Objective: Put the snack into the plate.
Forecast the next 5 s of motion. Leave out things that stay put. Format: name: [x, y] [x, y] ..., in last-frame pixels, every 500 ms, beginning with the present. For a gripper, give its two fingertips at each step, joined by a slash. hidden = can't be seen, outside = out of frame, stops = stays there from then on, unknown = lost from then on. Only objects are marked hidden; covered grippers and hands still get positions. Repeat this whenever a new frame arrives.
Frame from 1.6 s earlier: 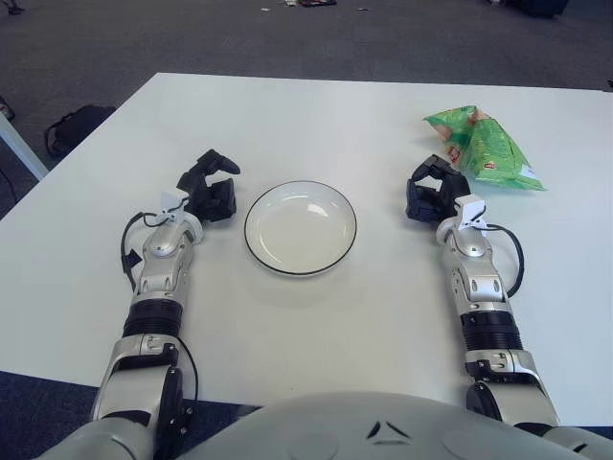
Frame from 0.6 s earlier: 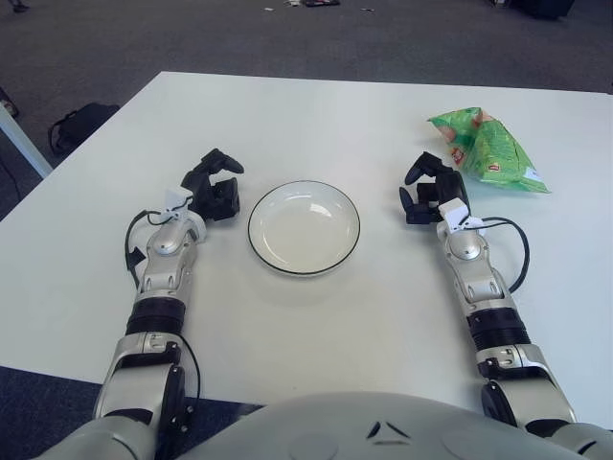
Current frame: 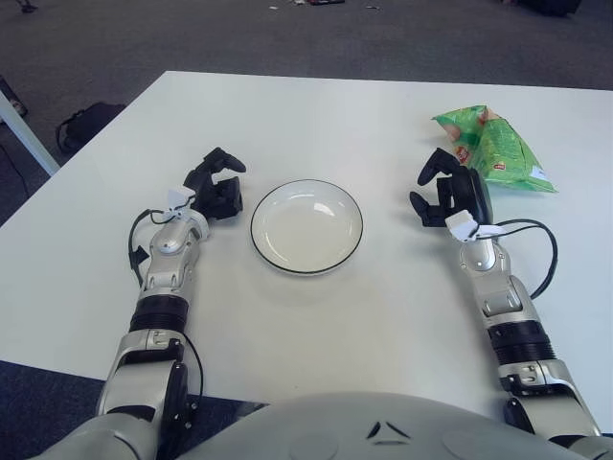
green chip bag: [493, 148] [494, 147] [495, 147] [495, 147] [495, 147] [495, 147] [493, 147] [486, 150] [485, 149] [478, 156] [472, 169]
right gripper: [412, 193]/[420, 183] [429, 180]/[440, 164] [446, 168]/[460, 146] [469, 148]/[487, 118] [492, 127]/[514, 90] [510, 113]/[536, 71] [505, 127]/[531, 90] [486, 141]/[509, 108] [476, 136]/[496, 103] [468, 155]/[475, 115] [465, 181]/[456, 134]

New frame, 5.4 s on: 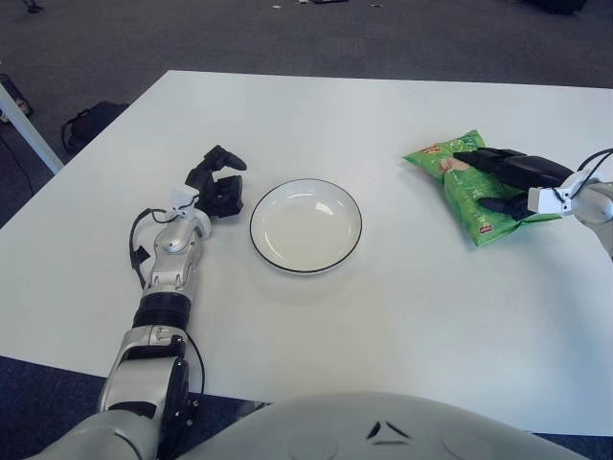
green chip bag: [476, 188] [488, 206] [500, 223] [504, 229] [506, 231] [507, 231] [507, 231] [506, 231] [505, 232] [504, 231] [500, 225]
right gripper: [477, 201]/[454, 154] [491, 208]/[458, 172] [495, 217]/[466, 184] [495, 201]/[479, 162] [479, 183]/[481, 133] [482, 178]/[490, 129] [480, 205]/[489, 145] [476, 230]/[486, 163] [463, 249]/[472, 188] [458, 244]/[470, 186] [456, 240]/[466, 182]

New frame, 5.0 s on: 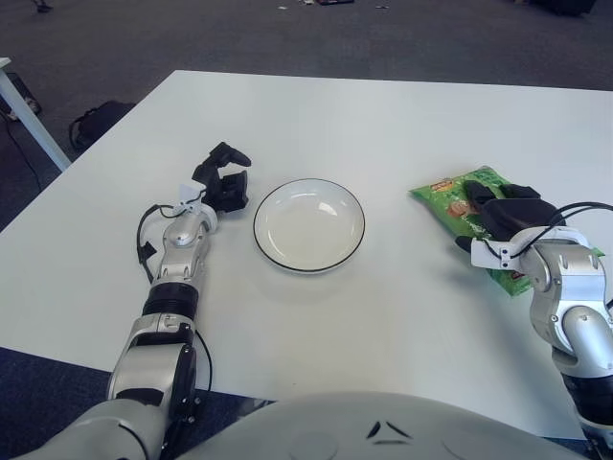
green chip bag: [500, 225] [477, 204] [467, 197] [467, 195] [467, 191] [466, 188] [466, 188] [466, 188] [468, 182] [468, 175] [475, 163]
right gripper: [456, 240]/[466, 182] [452, 230]/[436, 178] [455, 231]/[423, 183] [458, 227]/[422, 185] [458, 212]/[428, 165] [460, 201]/[430, 133] [464, 213]/[436, 145] [468, 225]/[441, 157] [466, 225]/[445, 158] [461, 212]/[449, 149] [459, 199]/[465, 138]

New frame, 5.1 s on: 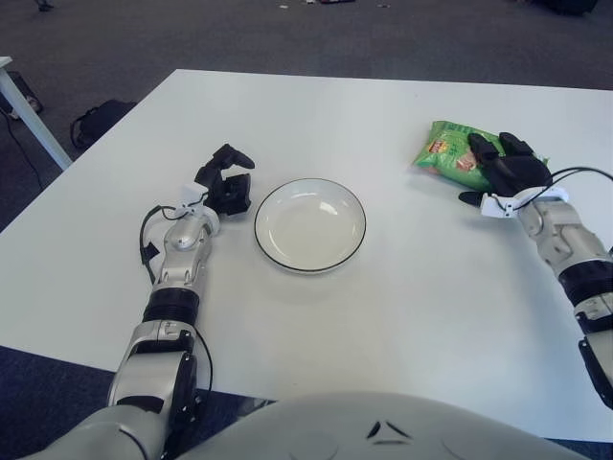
green chip bag: [476, 161] [472, 162] [468, 162] [465, 163] [445, 153] [413, 150] [378, 149] [343, 148] [330, 170] [316, 193] [311, 209]
right gripper: [459, 196]/[469, 135] [456, 190]/[464, 139] [453, 184]/[459, 143] [450, 178]/[454, 147] [433, 167]/[438, 133] [407, 164]/[409, 128] [378, 162]/[376, 124] [350, 161]/[344, 121] [343, 180]/[329, 145] [336, 199]/[314, 169] [335, 214]/[308, 187]

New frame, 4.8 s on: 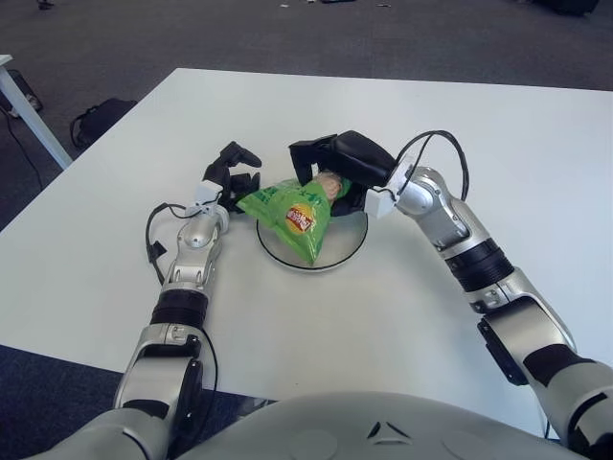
green chip bag: [308, 206] [315, 214] [324, 218] [329, 217] [331, 214] [331, 214] [330, 214] [327, 214] stops
right gripper: [331, 211]/[305, 183] [341, 218]/[312, 194] [366, 228]/[313, 202] [392, 235]/[307, 198] [422, 191]/[318, 147] [445, 162]/[362, 117] [456, 153]/[406, 119] [440, 164]/[425, 141] [440, 149]/[437, 141] [442, 150]/[441, 144] [442, 157]/[443, 149]

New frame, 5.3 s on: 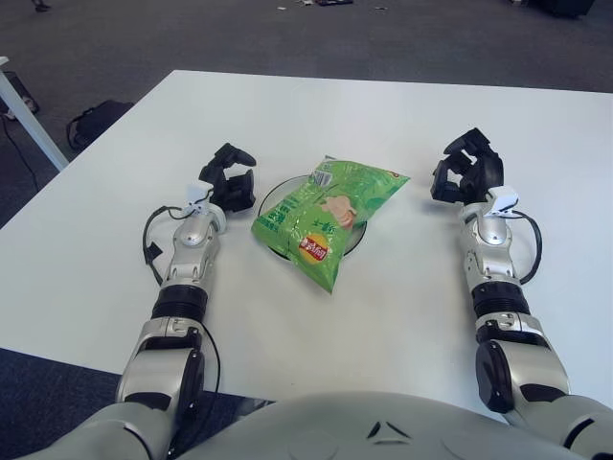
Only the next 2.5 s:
right gripper: [442, 161]/[444, 152] [431, 168]/[433, 159] [428, 172]/[429, 163] [427, 175]/[428, 167] [426, 179]/[428, 171] [426, 180]/[428, 173]

